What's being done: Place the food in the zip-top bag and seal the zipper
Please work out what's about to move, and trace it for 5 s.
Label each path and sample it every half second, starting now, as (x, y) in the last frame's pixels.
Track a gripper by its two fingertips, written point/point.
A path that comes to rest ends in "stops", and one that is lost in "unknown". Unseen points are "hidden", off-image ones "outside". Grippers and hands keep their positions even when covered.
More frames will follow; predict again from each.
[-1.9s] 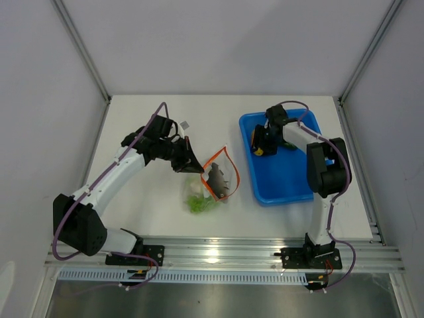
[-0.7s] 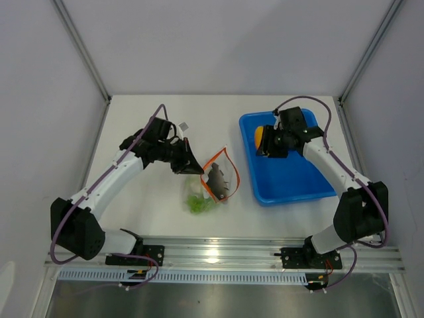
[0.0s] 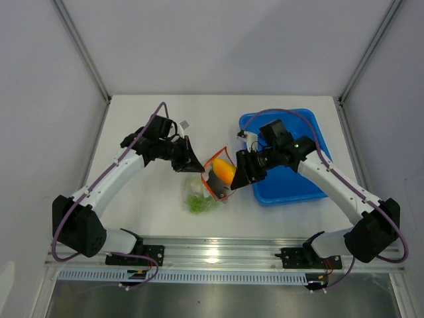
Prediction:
orange-yellow mango: (225, 172) (222, 183) (214, 172) (210, 175) (206, 177) (203, 178) stops
robot's right gripper: (232, 187)/(239, 185) (230, 195)/(237, 194) (214, 181)/(222, 181) (209, 184)/(220, 183) (209, 181)/(223, 179) (221, 148)/(235, 149) (263, 124)/(279, 140) (281, 121)/(290, 141) (287, 133)/(292, 151) (286, 129)/(289, 147) (287, 128)/(289, 145)

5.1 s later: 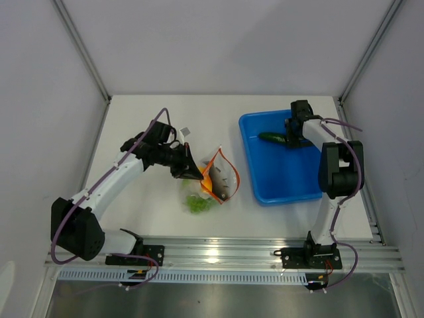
green cucumber: (278, 138) (274, 139) (274, 141) (273, 143) (272, 139) (265, 138) (241, 153) (235, 162) (228, 166) (224, 173) (225, 184)
robot's left gripper: (203, 178)/(203, 178) (202, 178)/(202, 178) (202, 177)/(202, 177) (202, 177)/(202, 177) (203, 174)/(203, 174) (204, 171)/(204, 171) (206, 166)/(206, 166) (207, 164)/(207, 164) (210, 163)/(210, 163) stops
robot's right gripper: (287, 129)/(289, 145) (285, 131)/(288, 147) (286, 137)/(289, 147) (287, 137)/(289, 145) (286, 133)/(289, 141) (280, 119)/(285, 126) (240, 129)/(248, 132) (231, 137)/(238, 139) (222, 144)/(230, 146) (220, 153)/(228, 154) (220, 164)/(228, 164)

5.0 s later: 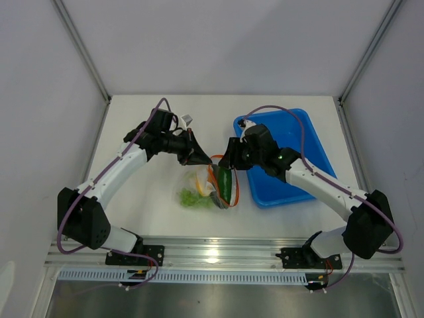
clear zip-top bag with orange zipper: (209, 184) (209, 184) (211, 183) (211, 182) (211, 182) (211, 181) (212, 178) (210, 174) (203, 169) (206, 173) (204, 173)
green cucumber: (225, 184) (224, 184) (226, 177) (226, 177) (225, 176) (224, 175) (217, 175) (208, 175) (199, 173) stops
grey toy fish: (218, 187) (218, 187) (219, 184) (219, 184) (219, 183) (218, 182) (220, 180) (219, 177) (209, 172) (212, 177) (213, 178)
white vegetable with green leaves: (198, 191) (198, 191) (199, 193) (199, 193) (199, 193) (199, 194) (208, 194) (214, 191) (205, 182) (207, 192) (208, 193)
robot's left gripper: (211, 162)/(211, 162) (211, 163)/(211, 163) (211, 163)/(211, 163) (210, 162)/(210, 162) (208, 162)/(208, 162) (207, 164)/(207, 164) (195, 161)/(195, 161) (193, 172)/(193, 172) (194, 171)/(194, 171) (195, 165)/(195, 165) (188, 164)/(196, 160)
robot's right gripper: (220, 164)/(228, 164) (218, 165)/(228, 165) (223, 161)/(237, 160) (232, 169)/(239, 168) (235, 175)/(241, 175) (235, 177)/(235, 177) (222, 154)/(222, 154) (219, 163)/(219, 163) (212, 158)/(212, 158) (211, 160)/(211, 160) (206, 157)/(206, 157)

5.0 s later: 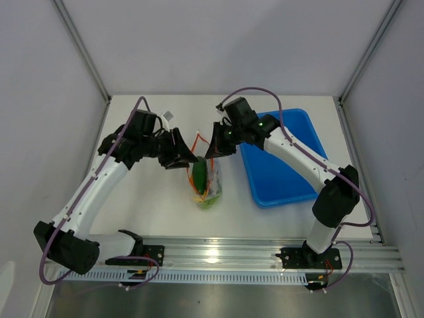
clear zip-top bag with orange zipper: (204, 173) (203, 173) (203, 173) (203, 173) (204, 173) (204, 176) (205, 184) (205, 197) (207, 202) stops
orange-yellow mango: (201, 189) (200, 189) (199, 189) (198, 188) (197, 188) (196, 188) (195, 193) (191, 202) (190, 209) stops
green cucumber: (199, 176) (199, 175) (197, 174) (196, 173) (198, 174) (203, 175) (204, 180) (206, 191) (208, 197) stops
grey toy fish: (213, 178) (213, 178) (212, 178) (211, 178) (211, 178) (214, 178) (213, 186) (210, 202) (210, 209) stops
white vegetable with green leaves: (208, 193) (208, 193) (207, 193) (207, 193) (207, 193) (208, 193) (208, 197) (207, 206) (209, 211) stops
robot's left gripper: (189, 164)/(197, 160) (173, 164)/(185, 159) (188, 168)/(204, 163) (190, 169)/(207, 167) (193, 174)/(205, 173) (200, 175)/(200, 175) (198, 184)/(198, 184) (199, 201)/(199, 201) (202, 206)/(202, 206) stops
robot's right gripper: (206, 157)/(206, 157) (207, 155)/(207, 155) (203, 157)/(203, 157) (201, 155)/(201, 155) (201, 155)/(201, 155) (199, 154)/(203, 157) (223, 135)/(243, 142) (229, 162)/(241, 159) (231, 171)/(235, 163) (226, 173)/(227, 167) (229, 175)/(230, 170)

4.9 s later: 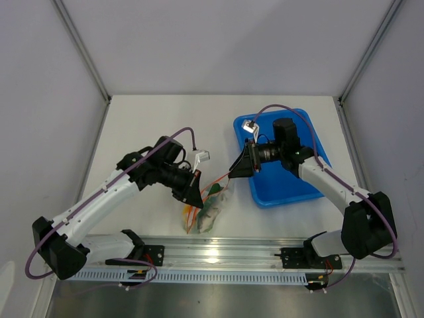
orange-yellow mango: (191, 211) (191, 211) (191, 211) (191, 204) (192, 203) (194, 203) (195, 203) hidden hidden hidden hidden
white vegetable with green leaves: (210, 213) (211, 213) (212, 213) (211, 212) (211, 211) (214, 209) (218, 209) (223, 211) (225, 213) (226, 211) (226, 208)
robot's left gripper: (203, 206)/(203, 206) (203, 205)/(203, 205) (203, 204)/(203, 204) (199, 172)/(213, 183) (207, 166)/(223, 179) (216, 182)/(216, 182) (216, 188)/(216, 188) (213, 189)/(213, 189) (216, 190)/(216, 190) (217, 189)/(217, 189) (213, 184)/(217, 187)
robot's right gripper: (228, 175)/(229, 170) (229, 175)/(229, 172) (226, 179)/(227, 178) (220, 173)/(221, 173) (217, 168)/(218, 168) (217, 167)/(218, 168) (218, 157)/(226, 164) (227, 162)/(231, 162) (224, 177)/(224, 172) (222, 180)/(222, 180) (220, 179)/(220, 179)

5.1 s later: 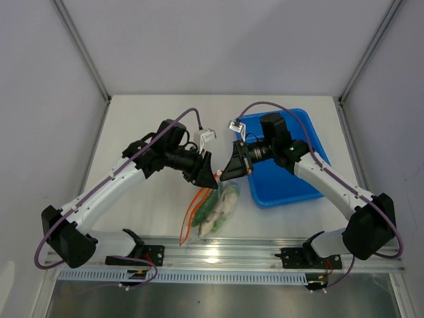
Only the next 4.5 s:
robot's left gripper: (213, 183)/(218, 187) (219, 185)/(219, 186) (216, 191)/(216, 191) (217, 194)/(217, 194) (205, 184)/(214, 193) (201, 172)/(207, 176) (207, 167)/(215, 173) (211, 169)/(214, 172) (210, 169)/(214, 173) (209, 173)/(212, 176)
robot's right gripper: (219, 179)/(219, 179) (215, 174)/(215, 174) (217, 180)/(218, 177) (213, 183)/(213, 183) (214, 184)/(214, 184) (213, 184)/(213, 184) stops

